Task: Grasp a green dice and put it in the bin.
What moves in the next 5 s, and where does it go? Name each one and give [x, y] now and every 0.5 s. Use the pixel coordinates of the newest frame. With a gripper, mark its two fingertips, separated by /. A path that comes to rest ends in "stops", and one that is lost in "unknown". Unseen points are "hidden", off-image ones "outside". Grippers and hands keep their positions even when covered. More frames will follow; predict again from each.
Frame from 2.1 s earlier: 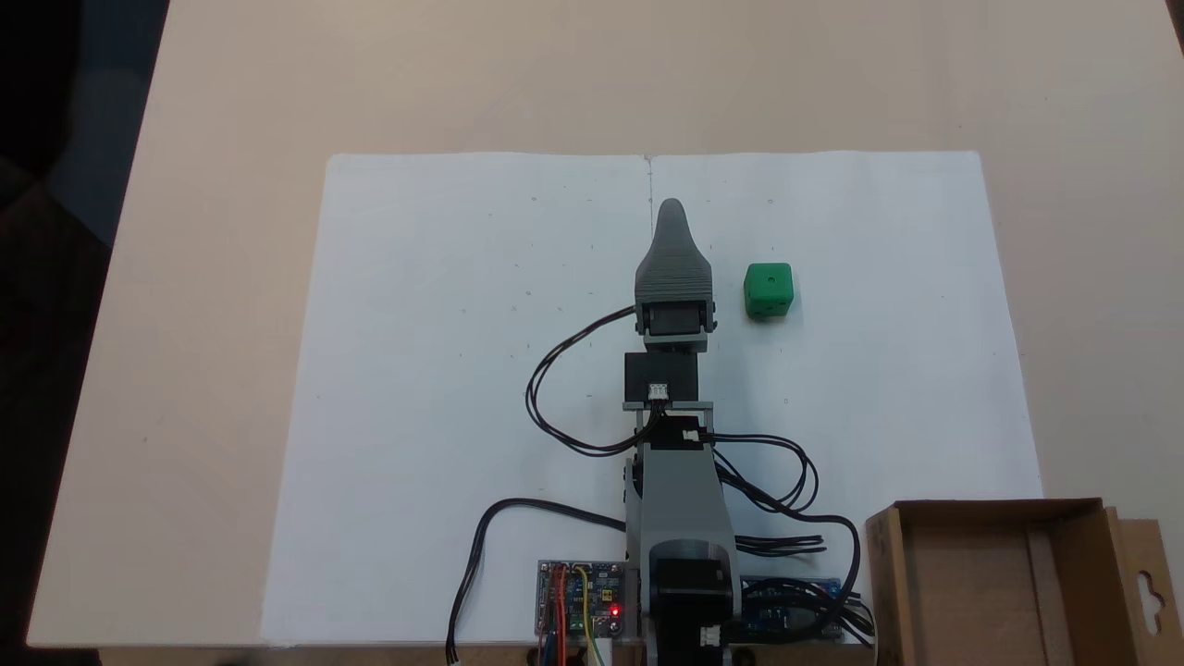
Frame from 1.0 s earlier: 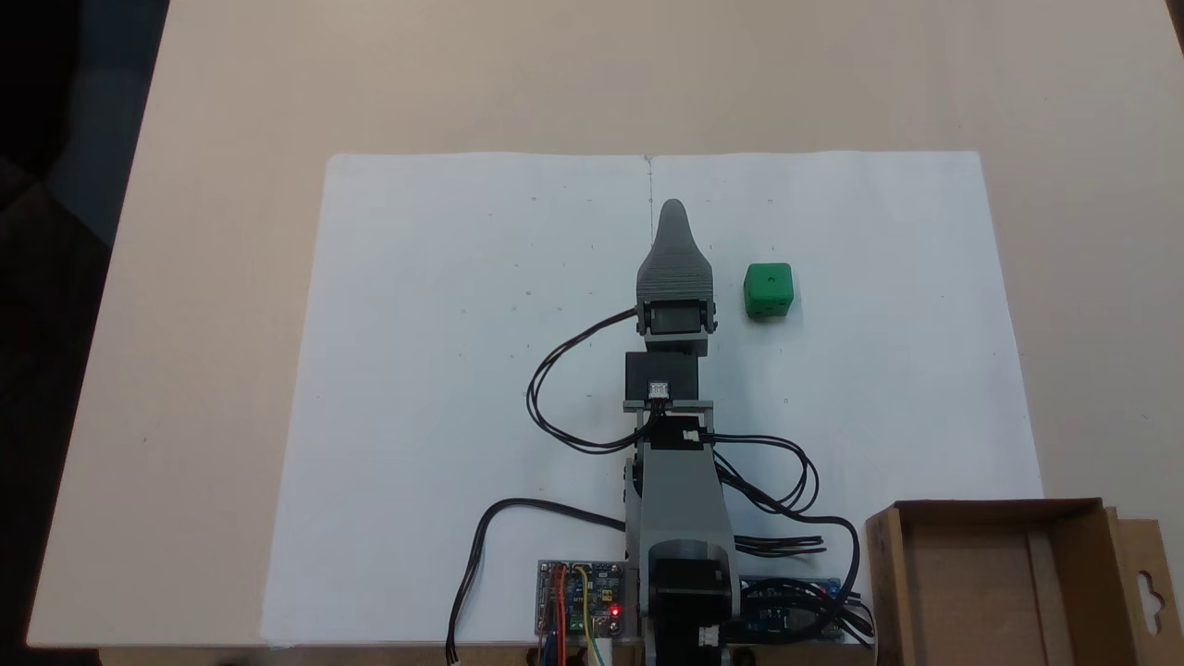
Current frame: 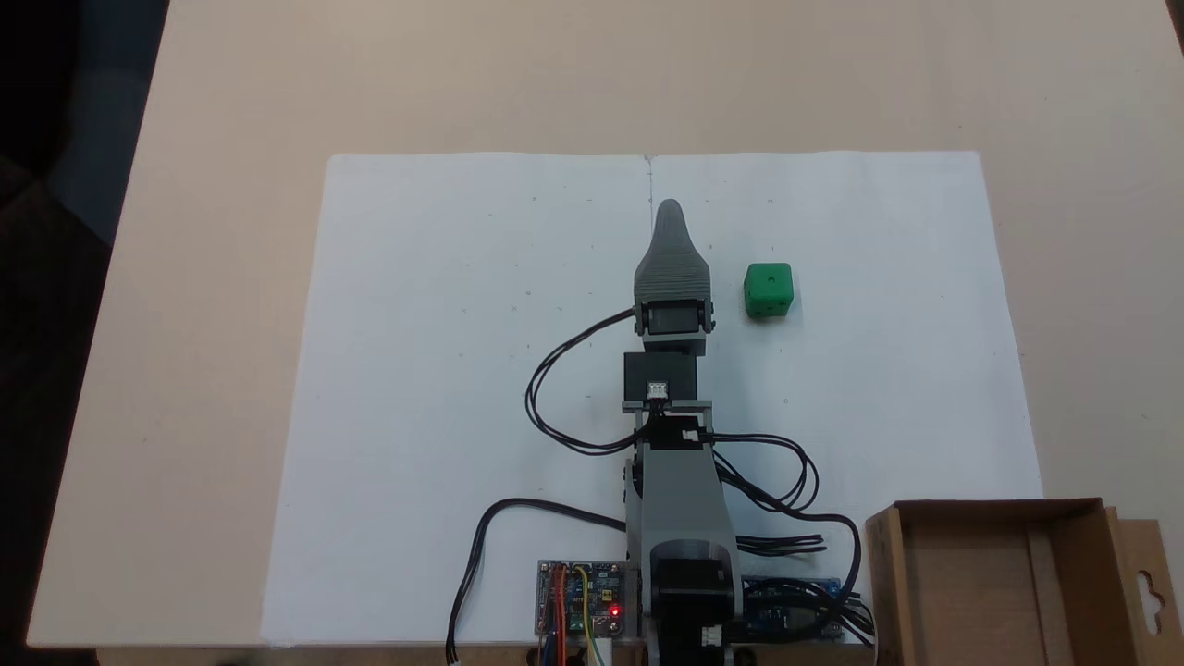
gripper: [669, 208]/[664, 227] [660, 173]/[656, 208] [665, 120]/[662, 180] [704, 171]/[695, 237] [762, 171]/[744, 230] [832, 231]/[800, 282] [838, 234]/[818, 291] [807, 227]/[808, 287] [778, 221]/[784, 279] [790, 220]/[781, 276] [773, 231]/[768, 284]

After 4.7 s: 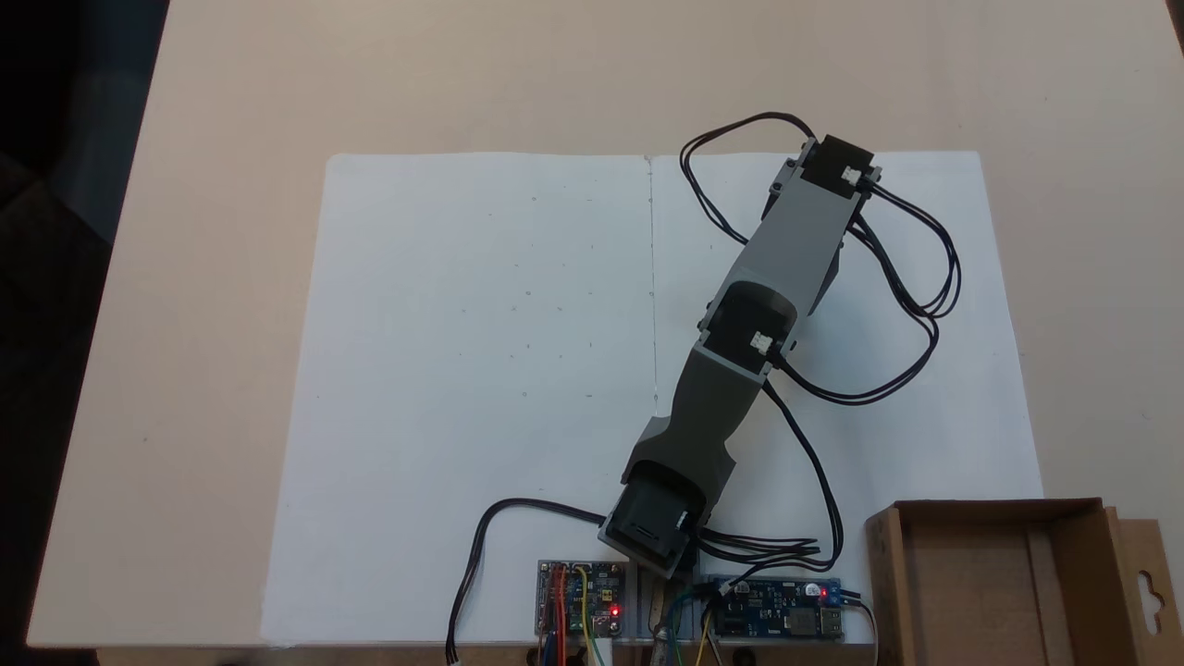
gripper: [781, 229]/[773, 283] [770, 238]/[765, 290] [768, 238]/[765, 290] [765, 239]/[765, 291] [763, 245]/[764, 294] [758, 259]/[759, 293] [768, 256]/[767, 283] [874, 193]/[856, 223] [1099, 286]/[1058, 303] outside/[1139, 516] [1136, 559]/[1086, 554]

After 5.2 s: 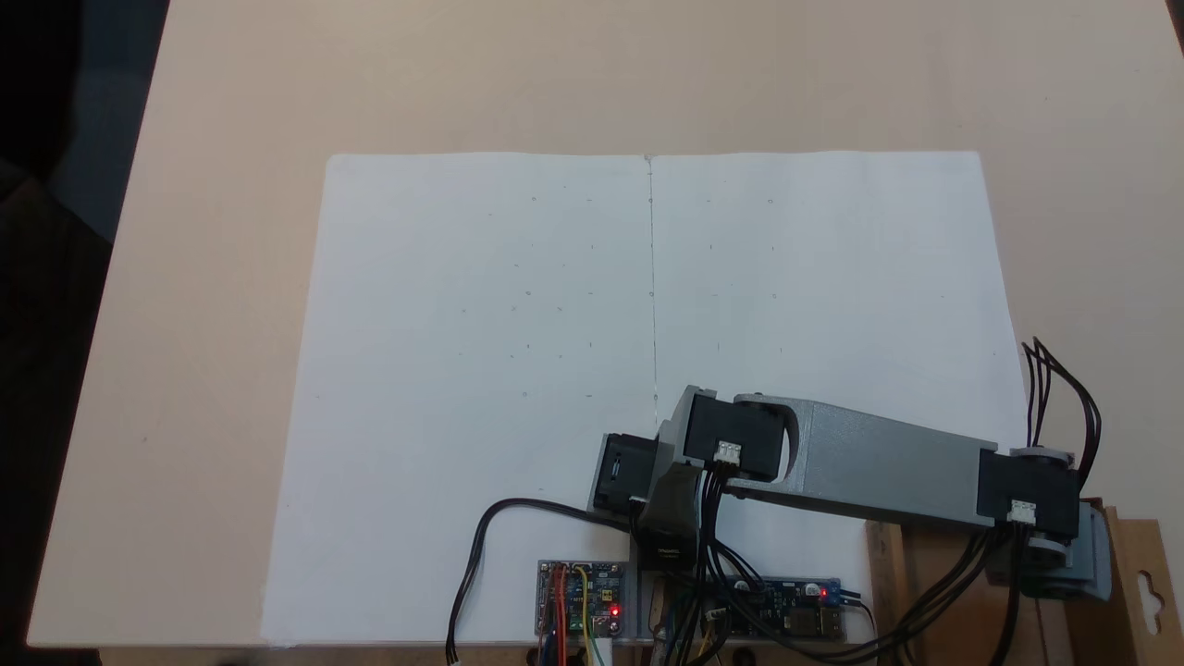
green dice: hidden [1021, 590] [1010, 651] stops
gripper: [1121, 558]/[1072, 555] [1136, 560]/[1059, 554] [1149, 525]/[1064, 525] [1130, 164]/[1058, 211] [818, 69]/[788, 133] [669, 150]/[659, 208] [665, 260]/[656, 310] [669, 230]/[659, 273] [675, 211]/[663, 242] [680, 208]/[666, 228] [681, 208]/[667, 226]

